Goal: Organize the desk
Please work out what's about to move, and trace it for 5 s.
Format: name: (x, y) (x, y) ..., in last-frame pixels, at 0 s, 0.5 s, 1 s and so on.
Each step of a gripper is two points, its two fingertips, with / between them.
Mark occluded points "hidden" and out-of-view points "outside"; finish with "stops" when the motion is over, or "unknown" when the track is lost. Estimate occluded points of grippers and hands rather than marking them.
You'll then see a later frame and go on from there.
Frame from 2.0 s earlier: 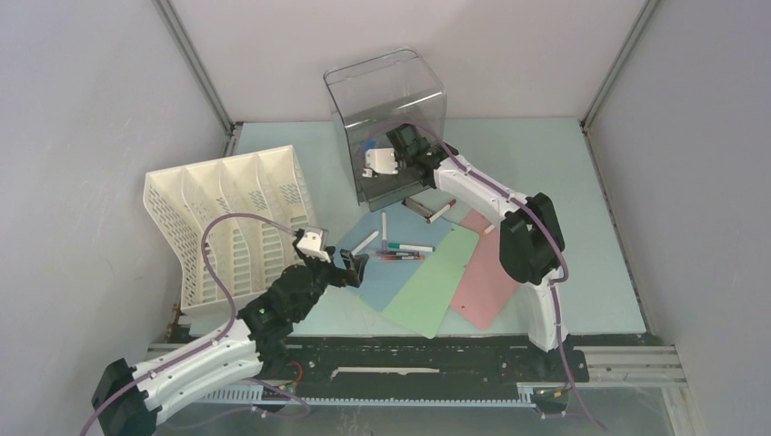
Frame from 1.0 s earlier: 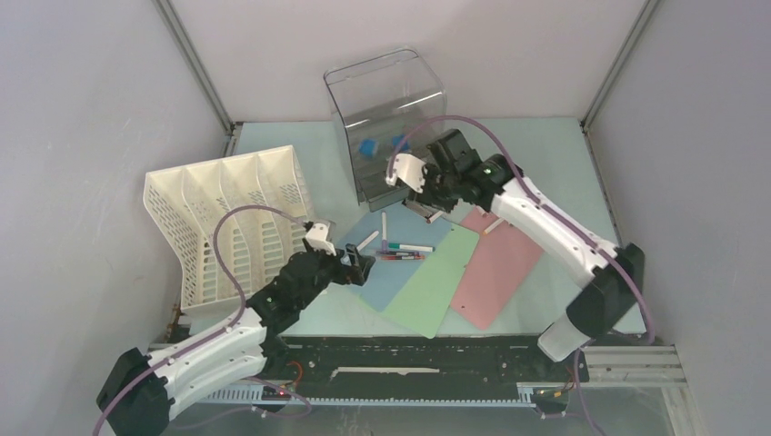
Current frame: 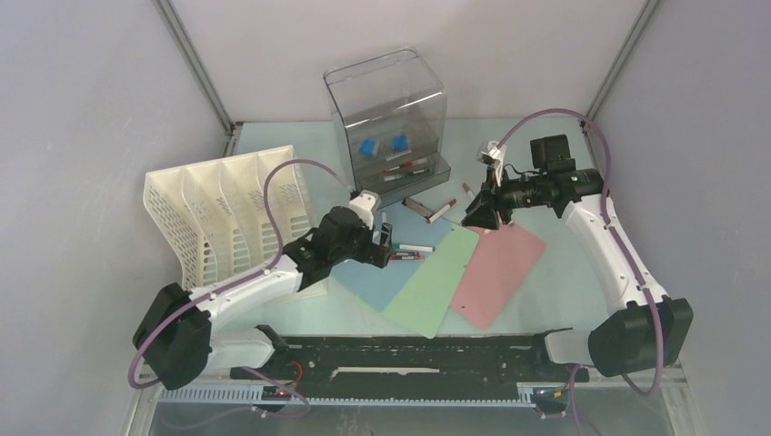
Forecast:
robot's left gripper: (365, 238)/(393, 249) (375, 241)/(396, 251) (381, 248)/(392, 255) (382, 249)/(390, 255) (384, 248)/(391, 253) (387, 250)/(389, 252) (386, 252)/(390, 255) (391, 259)/(392, 260) (394, 261)/(394, 261) (390, 245)/(390, 245) (390, 210)/(390, 210)

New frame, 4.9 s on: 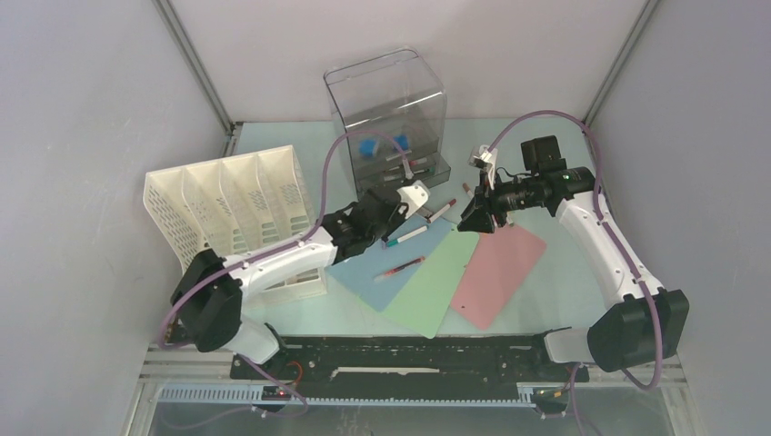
red pen: (400, 269) (400, 269) (400, 269) (400, 269) (400, 269) (400, 269) (400, 269) (399, 268) (397, 267) (398, 264) (400, 249)
robot's left gripper: (390, 215)/(390, 215) (397, 188)/(397, 188) (392, 163)/(399, 173) (383, 145)/(408, 165) (351, 178)/(383, 199) (327, 185)/(360, 203) (307, 181)/(344, 197) (305, 180)/(342, 196) (305, 180)/(342, 196) (305, 180)/(343, 195) (311, 161)/(346, 169)
robot's right gripper: (457, 228)/(460, 218) (458, 228)/(461, 217) (459, 227)/(462, 216) (463, 228)/(465, 216) (449, 253)/(449, 222) (414, 274)/(404, 239) (401, 269)/(397, 246) (407, 272)/(405, 260) (405, 266)/(405, 266) (407, 267)/(407, 267) (412, 243)/(412, 243)

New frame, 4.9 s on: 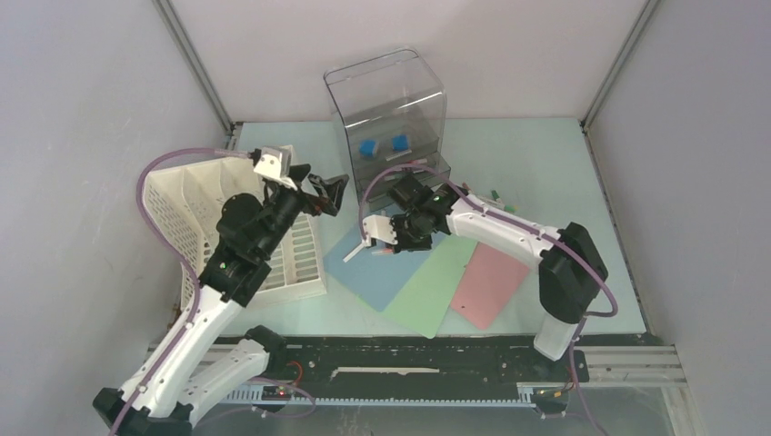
red pen: (400, 249) hidden hidden hidden hidden (398, 181) stops
robot's left gripper: (311, 165)/(347, 175) (310, 163)/(339, 165) (312, 163)/(339, 166) (310, 162)/(338, 165) (311, 162)/(338, 165) (315, 164)/(341, 168) (335, 170)/(358, 175) (377, 192)/(400, 202) (408, 212)/(414, 214) (415, 211)/(415, 211) (412, 204)/(412, 204)
robot's right gripper: (410, 247)/(410, 247) (423, 194)/(423, 194) (409, 167)/(409, 167) (409, 175)/(406, 157) (407, 195)/(408, 173) (427, 225)/(430, 202) (457, 229)/(461, 204) stops

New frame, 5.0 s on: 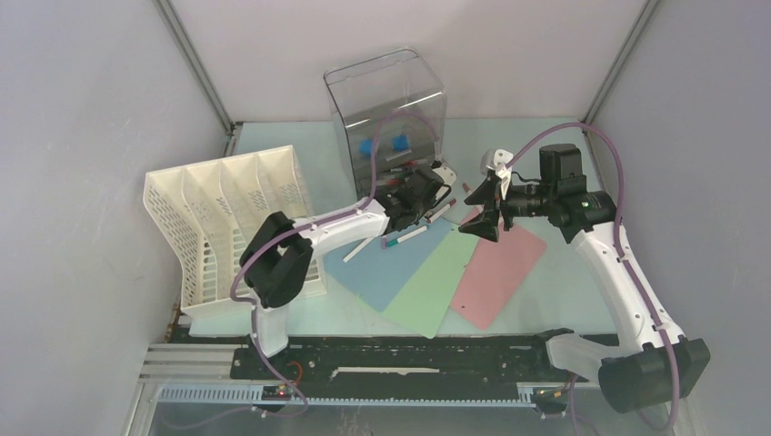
smoky plastic drawer: (401, 176) (401, 176) (398, 169) (394, 160) stops
robot's left gripper: (412, 204)/(412, 204) (409, 202)/(409, 202) (397, 187)/(403, 193) (384, 169)/(403, 185) (391, 169)/(417, 185) (395, 184)/(409, 194) (398, 181)/(406, 190) (399, 179)/(404, 188) (398, 177)/(401, 184) (399, 178)/(399, 178) (402, 182)/(402, 182)

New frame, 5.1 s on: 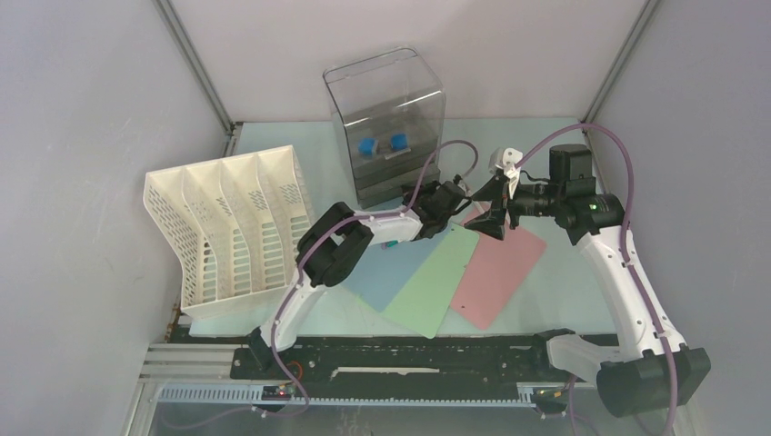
robot's left gripper: (405, 188)/(405, 188) (410, 194)/(417, 206) (401, 190)/(417, 205) (393, 219)/(415, 234) (400, 241)/(421, 255) (403, 241)/(424, 254) (403, 244)/(422, 255) (405, 240)/(417, 249) (406, 244)/(412, 248) stops

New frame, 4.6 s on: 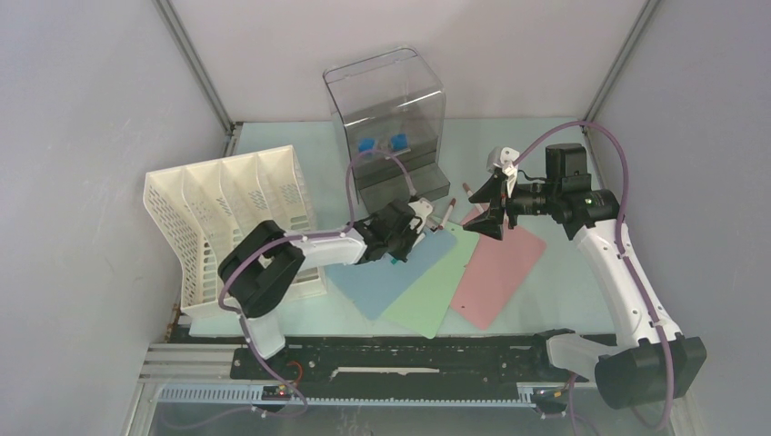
teal-capped white marker: (408, 249) (410, 240) (407, 234) (403, 227) (405, 220) (412, 220) (414, 219) (414, 219) (414, 220) (424, 210) hidden
robot's left gripper: (409, 248)/(410, 249) (410, 242)/(412, 243) (406, 233)/(407, 234) (402, 228)/(403, 229) (405, 221)/(405, 222) (412, 221)/(412, 221) (414, 221)/(415, 221) (413, 219)/(417, 220) (396, 217)/(415, 225) (362, 231)/(388, 240) (353, 248)/(380, 257)
robot's right gripper: (464, 225)/(469, 200) (463, 226)/(468, 201) (459, 228)/(461, 206) (440, 236)/(439, 218) (419, 241)/(421, 232) (412, 236)/(414, 229) (409, 236)/(411, 234) (410, 234)/(410, 234) (412, 234)/(412, 234) (429, 227)/(429, 227) (431, 206)/(431, 206)

